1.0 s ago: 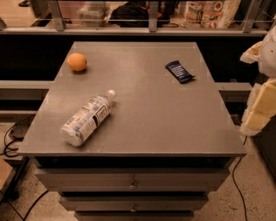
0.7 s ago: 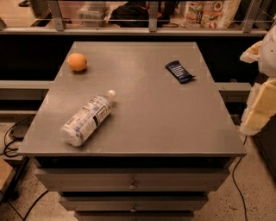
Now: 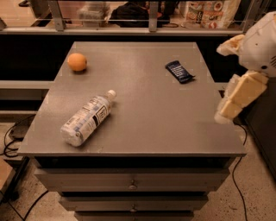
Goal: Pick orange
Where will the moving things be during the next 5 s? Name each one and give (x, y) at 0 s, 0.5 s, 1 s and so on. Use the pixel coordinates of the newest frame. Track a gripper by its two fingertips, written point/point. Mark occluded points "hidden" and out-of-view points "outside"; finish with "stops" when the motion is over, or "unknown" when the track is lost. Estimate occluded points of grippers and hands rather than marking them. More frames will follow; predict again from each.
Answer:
robot gripper: (220, 119)/(219, 50) (185, 110)/(190, 49) (154, 103)/(164, 51) (131, 96)/(145, 51) (124, 91)/(141, 47) (105, 79)/(128, 39) (89, 72)/(115, 37) (79, 73)/(104, 42) (70, 75)/(93, 47) (66, 77)/(86, 51) (67, 72)/(80, 54)

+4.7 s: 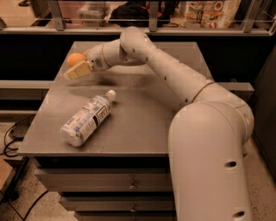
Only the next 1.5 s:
orange: (77, 62) (75, 62) (75, 50) (76, 38)
robot gripper: (66, 76)/(85, 53) (67, 70)/(78, 55) (69, 58)/(78, 43) (70, 47)/(80, 30)

